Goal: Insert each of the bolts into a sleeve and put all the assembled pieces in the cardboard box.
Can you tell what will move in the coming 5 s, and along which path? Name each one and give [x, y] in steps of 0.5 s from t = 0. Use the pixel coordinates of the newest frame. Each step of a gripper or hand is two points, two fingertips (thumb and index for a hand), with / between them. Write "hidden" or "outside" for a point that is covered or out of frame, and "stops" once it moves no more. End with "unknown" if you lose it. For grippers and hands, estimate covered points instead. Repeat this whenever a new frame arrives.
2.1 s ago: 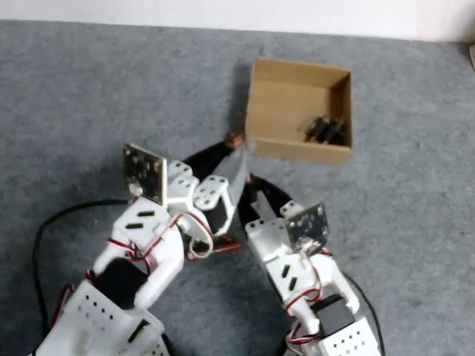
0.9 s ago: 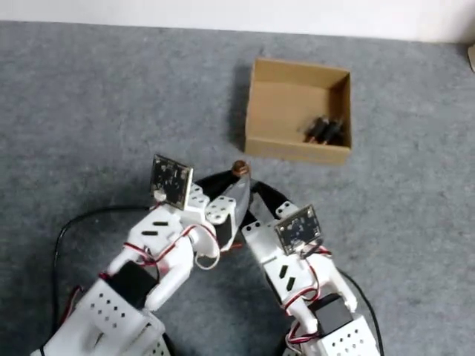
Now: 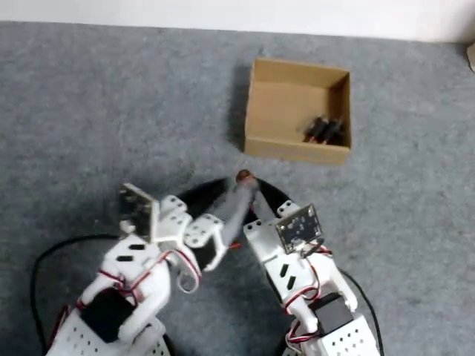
copper bolt: [246, 193] [247, 194] [261, 195] [288, 154] [309, 83] hidden hidden [299, 121] stops
black sleeve: [245, 191] [246, 191] [260, 193] [288, 152] hidden hidden hidden [299, 115] stops
left gripper: [229, 179]/[251, 183] [183, 156]/[191, 156] [158, 156]/[165, 158] [148, 158]/[155, 160] [148, 158]/[155, 160] [148, 158]/[155, 160] [148, 158]/[155, 160] [148, 158]/[155, 160] [149, 157]/[156, 159] [151, 160]/[159, 162] [141, 198]/[149, 200]
right gripper: [237, 188]/[253, 178] [237, 187]/[253, 179] [252, 189]/[267, 182] [277, 151]/[295, 147] [303, 85]/[317, 83] [293, 116]/[308, 115] [290, 116]/[318, 113] [306, 90]/[342, 89] [330, 53]/[385, 55] [383, 45]/[463, 65] [351, 146]/[416, 157]
hand on the right: outside outside outside outside [360, 340]/[418, 294] [341, 347]/[370, 326] [376, 352]/[389, 335] outside outside outside outside

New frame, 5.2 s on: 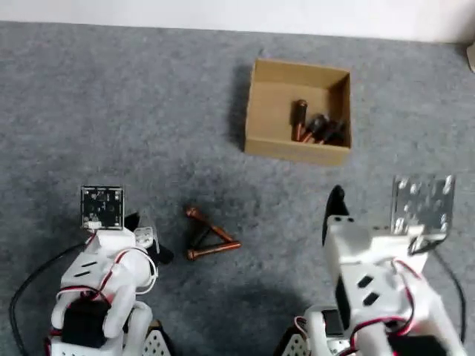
left gripper: [137, 214]/[145, 214] [135, 219]/[142, 221] [152, 209]/[159, 212] [163, 202]/[171, 204] [156, 204]/[164, 205] [142, 207]/[149, 206] [113, 208]/[120, 207] [104, 210]/[112, 208] [96, 211]/[104, 209] [89, 210]/[96, 208] [86, 210]/[93, 208]
right gripper: [338, 186]/[397, 194] [299, 204]/[341, 197] [290, 214]/[330, 205] [280, 221]/[319, 210] [269, 220]/[307, 205] [250, 228]/[285, 204] [221, 260]/[238, 212] [215, 265]/[218, 216] [205, 260]/[209, 217] [202, 257]/[207, 218] [202, 256]/[207, 219]

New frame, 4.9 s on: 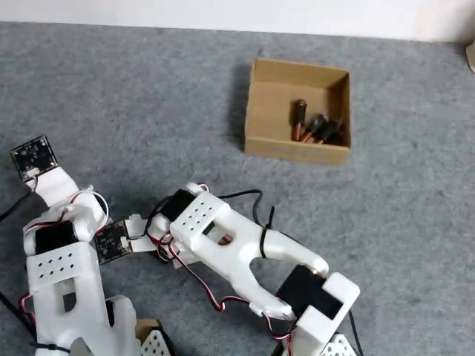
copper bolt: [209, 224] [209, 224] hidden hidden hidden hidden hidden hidden [196, 225] [202, 235] [206, 228]
copper bolt: hidden [214, 253] [215, 258] [215, 259] [215, 261] [215, 266] [223, 277] stops
black sleeve: [158, 251] [158, 251] [158, 251] [158, 251] [158, 251] [158, 251] [158, 251] [156, 249] [148, 240] stops
left gripper: [88, 210]/[96, 208] [77, 212]/[83, 209] [71, 211]/[77, 207] stops
right gripper: [202, 257]/[207, 220] [203, 252]/[208, 216] [204, 248]/[206, 214] [205, 252]/[205, 217] [200, 258]/[199, 222] [196, 266]/[195, 226] [194, 278]/[195, 230] [190, 268]/[200, 226] [187, 232]/[212, 214] [189, 233]/[218, 220] [193, 225]/[220, 210]

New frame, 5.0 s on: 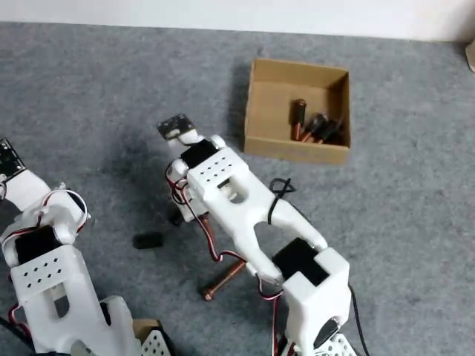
copper bolt: [206, 228] hidden hidden hidden hidden hidden [206, 228] [206, 228] [206, 228] [205, 229] [200, 216]
left gripper: [70, 210]/[76, 206] [71, 210]/[78, 206] [73, 209]/[79, 206] [73, 209]/[80, 205] [75, 209]/[81, 205] [77, 208]/[84, 205] [119, 208]/[131, 205] [177, 220]/[195, 216] [188, 229]/[210, 224] [195, 234]/[212, 230] [195, 222]/[206, 220]
right gripper: [193, 225]/[220, 210] [183, 225]/[212, 213] [174, 225]/[204, 217] [165, 220]/[194, 220] [168, 217]/[187, 217] [171, 218]/[189, 215] [227, 162]/[246, 159] [295, 197]/[314, 193] [307, 211]/[325, 208] [310, 213]/[329, 210] [304, 209]/[323, 207]

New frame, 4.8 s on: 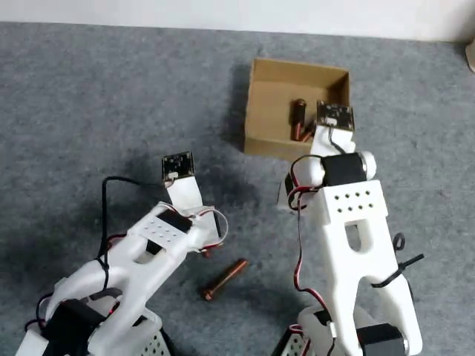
copper bolt: [203, 231] [197, 194] [193, 159] [212, 151] [224, 156] [228, 161] [230, 165] [232, 169] [239, 179] [261, 195] [272, 191]
black sleeve: hidden hidden [286, 197] [255, 208] [248, 202] [244, 205] [241, 210] [243, 209] [249, 204] [262, 197] [271, 189]
left gripper: [197, 235]/[208, 233] [192, 202]/[205, 201] [188, 169]/[201, 168] [209, 159]/[222, 160] [222, 165]/[235, 164] [225, 169]/[238, 168] [227, 171]/[240, 171] [229, 176]/[242, 175] [237, 184]/[249, 183] [248, 190]/[270, 194] [247, 188]/[269, 190]
right gripper: [310, 213]/[329, 210] [295, 204]/[315, 202] [275, 202]/[295, 199] [247, 214]/[263, 205] [240, 207]/[254, 197] [236, 211]/[249, 200] [233, 216]/[246, 204] [235, 214]/[248, 202] [241, 208]/[255, 197] [253, 199]/[270, 192] [263, 193]/[279, 185]

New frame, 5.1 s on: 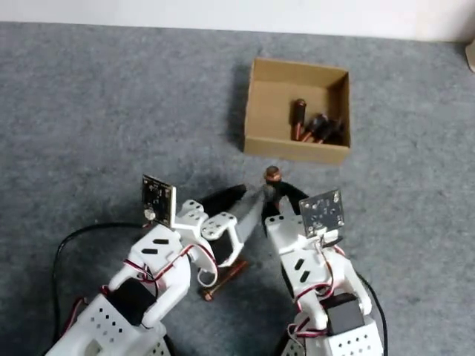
copper bolt: [299, 121] [299, 121] [299, 121] [299, 121] hidden hidden [312, 116] hidden [312, 116] stops
black sleeve: [299, 115] [299, 115] [299, 115] [299, 115] hidden hidden [312, 111] hidden [312, 111] stops
copper bolt: [274, 189] [286, 180] [297, 149] [298, 85] hidden hidden [277, 125] stops
black sleeve: [273, 188] [285, 178] [296, 162] hidden hidden hidden [276, 124] stops
left gripper: [246, 187]/[267, 188] [209, 172]/[224, 171] [173, 156]/[182, 155] [163, 155]/[170, 157] [163, 155]/[170, 157] [163, 155]/[170, 157] [163, 155]/[170, 157] [159, 152]/[167, 154] [122, 163]/[130, 164] [131, 203]/[140, 206] [186, 256]/[195, 263]
right gripper: [265, 192]/[281, 183] [276, 180]/[293, 174] [286, 146]/[305, 143] [287, 95]/[303, 92] [274, 120]/[292, 117] [282, 102]/[311, 98] [291, 83]/[330, 79] [297, 65]/[353, 62] [282, 172]/[330, 150] [275, 245]/[310, 214] [281, 243]/[313, 216]
hand on the right: outside outside outside [357, 351]/[395, 330] [332, 355]/[350, 345] outside outside outside outside outside outside

